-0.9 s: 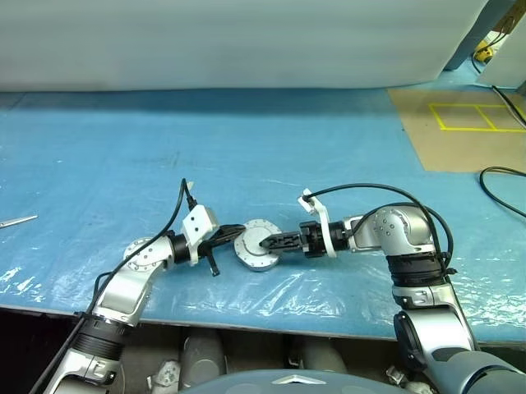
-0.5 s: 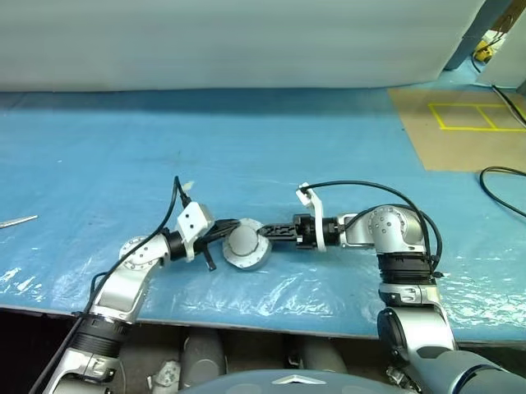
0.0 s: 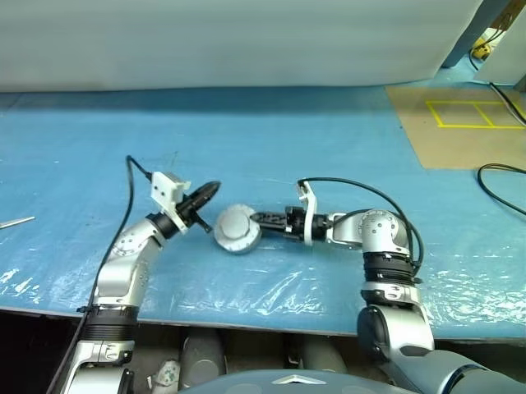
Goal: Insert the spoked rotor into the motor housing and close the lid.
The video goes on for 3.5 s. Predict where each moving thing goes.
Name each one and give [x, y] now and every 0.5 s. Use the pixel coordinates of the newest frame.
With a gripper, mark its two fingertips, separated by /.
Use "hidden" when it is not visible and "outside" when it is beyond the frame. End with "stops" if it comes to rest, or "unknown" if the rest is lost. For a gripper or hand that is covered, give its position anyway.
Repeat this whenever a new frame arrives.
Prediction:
round silver motor housing with lid: [238, 229] [245, 179] [239, 161] [219, 171] [218, 169] [181, 168] [153, 169] [132, 173]
left gripper: [220, 182]/[218, 187] [216, 176]/[214, 183] [212, 165]/[208, 179] [218, 159]/[215, 176] [219, 153]/[216, 170] [175, 152]/[177, 168] [145, 153]/[149, 169] [125, 152]/[131, 174]
right gripper: [251, 217]/[253, 224] [259, 173]/[260, 182] [254, 157]/[256, 167] [236, 166]/[239, 176] [235, 160]/[239, 173] [240, 143]/[244, 155] [239, 140]/[243, 152] [233, 142]/[238, 154]

